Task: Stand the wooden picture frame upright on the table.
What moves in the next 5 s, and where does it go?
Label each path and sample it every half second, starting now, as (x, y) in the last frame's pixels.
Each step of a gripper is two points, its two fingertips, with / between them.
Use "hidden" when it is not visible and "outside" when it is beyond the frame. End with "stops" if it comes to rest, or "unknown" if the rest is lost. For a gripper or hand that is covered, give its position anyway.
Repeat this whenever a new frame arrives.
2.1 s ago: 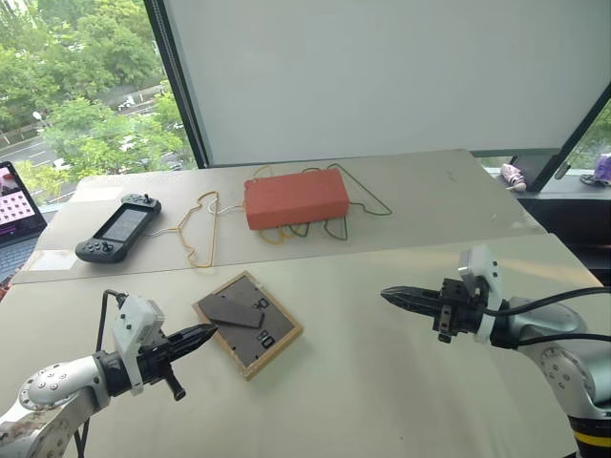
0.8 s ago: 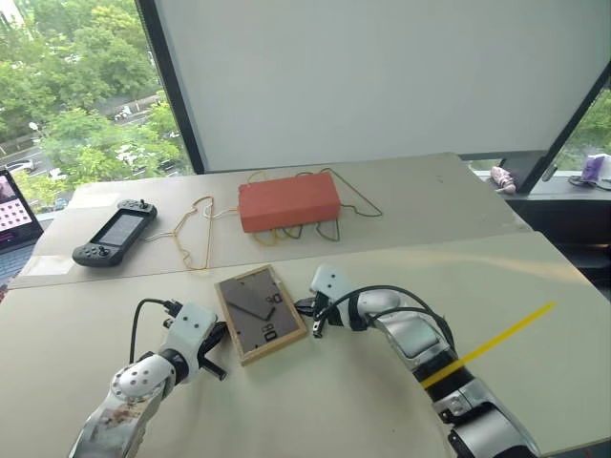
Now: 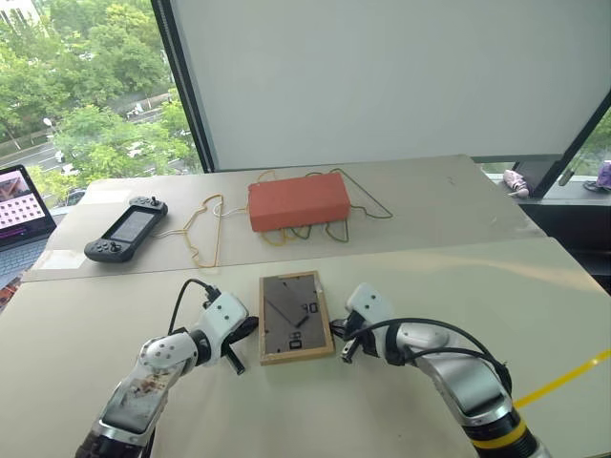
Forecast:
wooden picture frame: (295, 318) (295, 322) (290, 322) (285, 327) (285, 332) (282, 335) (275, 336) (280, 331) (281, 330) (281, 331) (287, 334)
left gripper: (257, 318)/(259, 322) (223, 327)/(225, 330) (236, 316)/(236, 338) (251, 319)/(250, 348) (255, 327)/(253, 358) (263, 333)/(259, 363) (271, 336)/(266, 362) (272, 339)/(269, 356) (274, 339)/(271, 357) (276, 340)/(272, 357) (281, 343)/(276, 360)
right gripper: (330, 323)/(330, 326) (355, 328)/(354, 331) (339, 324)/(339, 327) (324, 324)/(324, 328) (322, 327)/(321, 331) (319, 335)/(318, 339) (314, 337)/(313, 341) (319, 323)/(316, 329) (297, 281)/(286, 298) (267, 304)/(257, 322) (259, 312)/(254, 332)

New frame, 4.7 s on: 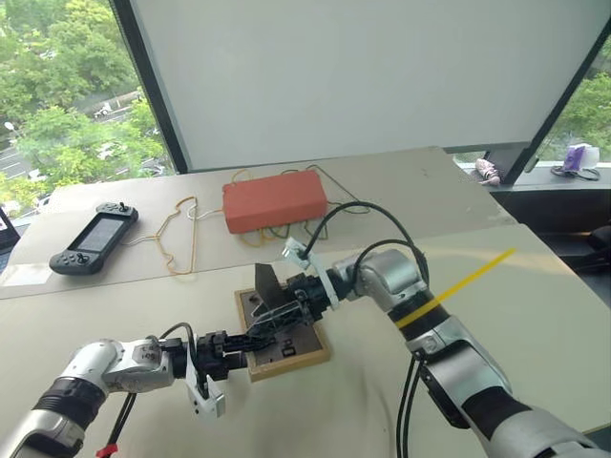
wooden picture frame: (282, 331) (290, 336) (289, 334) (289, 333) (289, 331) (294, 326) (285, 321) (282, 309) (312, 289) (342, 269) (344, 258)
left gripper: (277, 341)/(273, 358) (284, 344)/(279, 362) (283, 343)/(278, 360) (283, 340)/(278, 358) (284, 337)/(279, 356) (285, 330)/(281, 351) (269, 293)/(274, 340) (260, 302)/(285, 329) (244, 298)/(267, 333) (228, 295)/(249, 336) (230, 295)/(251, 340)
right gripper: (252, 314)/(245, 333) (264, 311)/(260, 331) (331, 280)/(323, 303) (314, 290)/(312, 317) (297, 301)/(301, 331) (303, 306)/(308, 327) (295, 297)/(301, 320) (299, 294)/(298, 325) (324, 277)/(322, 302) (349, 260)/(346, 278) (356, 252)/(352, 271)

